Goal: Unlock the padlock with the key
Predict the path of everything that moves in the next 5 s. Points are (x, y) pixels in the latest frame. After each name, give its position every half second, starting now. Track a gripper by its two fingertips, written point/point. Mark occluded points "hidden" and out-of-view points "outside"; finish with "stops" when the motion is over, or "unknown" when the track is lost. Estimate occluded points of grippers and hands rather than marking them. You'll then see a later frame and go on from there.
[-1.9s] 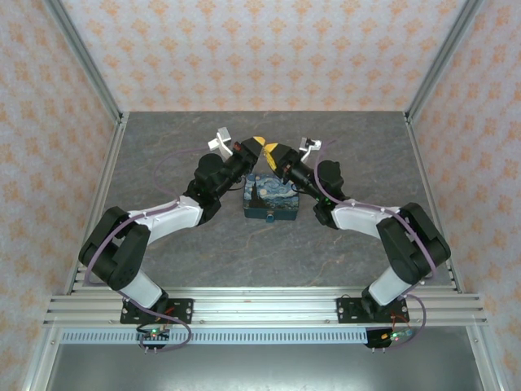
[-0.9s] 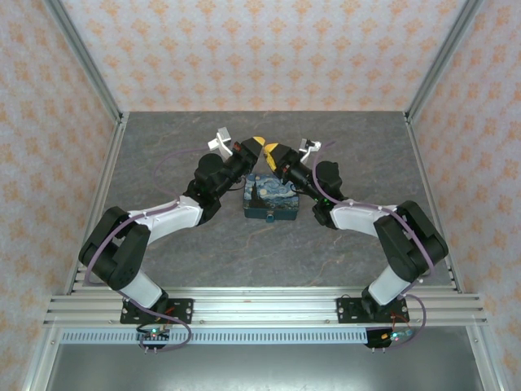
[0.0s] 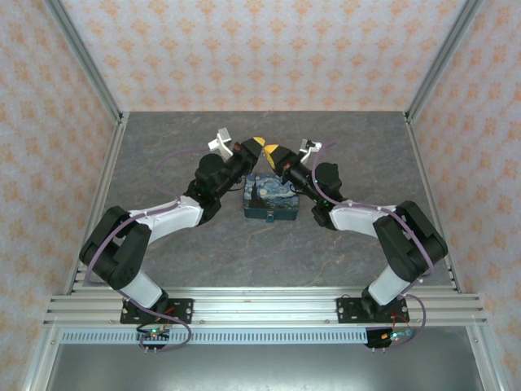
small silver key: (264, 150) (265, 158) (267, 163) (270, 166) (271, 165) (271, 165) (272, 165) (271, 165) (268, 163) stops
left gripper: (265, 141)/(265, 144) (265, 148)/(263, 153) (263, 146)/(258, 156) (269, 153)/(263, 160) (273, 157)/(269, 162) (273, 158)/(271, 161) (272, 158)/(270, 161) (270, 157)/(268, 161) stops
right gripper: (265, 147)/(265, 149) (266, 154)/(266, 157) (268, 158)/(268, 160) (271, 161)/(271, 164) (271, 161)/(271, 164) (273, 161)/(273, 165) (280, 159)/(281, 169) (276, 150)/(277, 162) (270, 153)/(271, 162) stops

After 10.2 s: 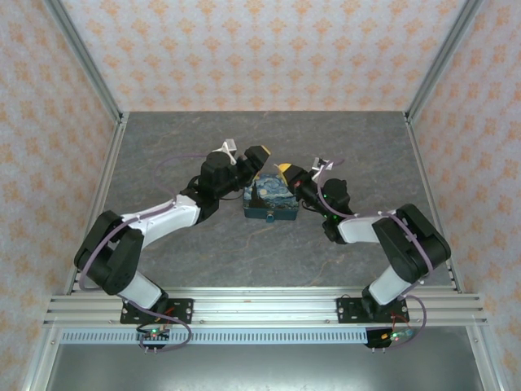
blue Starry Night tin box: (271, 196) (271, 196) (271, 196) (271, 195) (273, 189) (275, 186) stops
small silver key: (278, 166) (289, 170) (286, 177) (284, 180) (283, 176) stops
left gripper: (270, 153)/(261, 170) (259, 182)/(262, 195) (263, 220)/(262, 227) (272, 214)/(270, 224) (275, 205)/(277, 215) (279, 201)/(282, 211) (281, 199)/(284, 208) stops
right gripper: (279, 165)/(279, 168) (290, 169)/(290, 171) (287, 176)/(287, 179) (285, 179)/(285, 182) (283, 175)/(283, 177) stops

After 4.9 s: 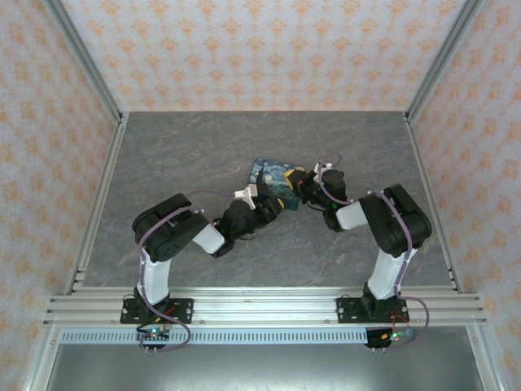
small silver key: (285, 173) (285, 173) (285, 173) (285, 173) (285, 173) (286, 177) (290, 195) (291, 208) (291, 211) (291, 208) (286, 208)
right gripper: (285, 173)/(285, 175) (285, 173)/(285, 175) (285, 173)/(285, 175) (285, 173)/(285, 175) (285, 173)/(285, 175) (286, 176)/(286, 179) (291, 194)/(291, 196) (292, 208)/(292, 210) (292, 210)/(292, 212) (292, 207)/(292, 209) (287, 208)/(287, 211)

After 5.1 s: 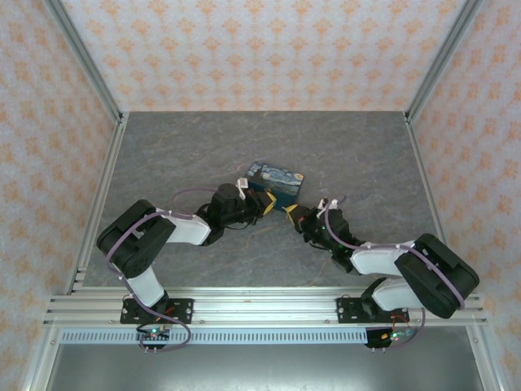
small silver key: (285, 209) (281, 207) (280, 205) (281, 205) (281, 203) (280, 203) (280, 201) (279, 199) stops
right gripper: (287, 209)/(287, 211) (283, 207)/(283, 209) (282, 205)/(282, 208) (282, 204)/(282, 206) (283, 203)/(283, 205) (283, 203)/(283, 205) (282, 201)/(282, 204) (281, 199)/(281, 201) stops

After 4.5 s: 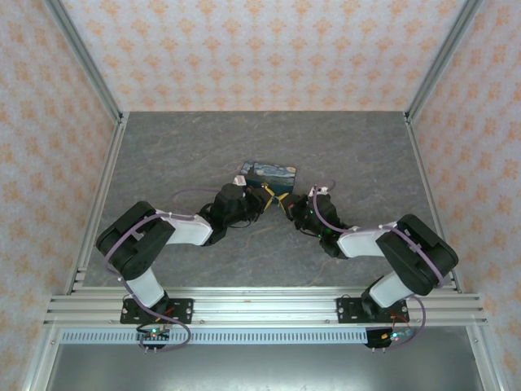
blue Starry Night tin box: (267, 182) (268, 182) (269, 182) (268, 182) (267, 182) (266, 182) (267, 182) (271, 185) (272, 187) (275, 191) (274, 191)
small silver key: (277, 197) (278, 197) (278, 196) (278, 195) (278, 193) (279, 193) (279, 194) (282, 195) (284, 197) (290, 200) (289, 202)
right gripper: (278, 197)/(278, 200) (280, 196)/(280, 199) (281, 195)/(281, 198) (281, 194)/(281, 197) (281, 193)/(281, 195) (281, 193)/(281, 195) (281, 193)/(281, 195) (284, 195)/(284, 197) (286, 197)/(286, 199) (292, 200)/(292, 202) (291, 201)/(291, 203)

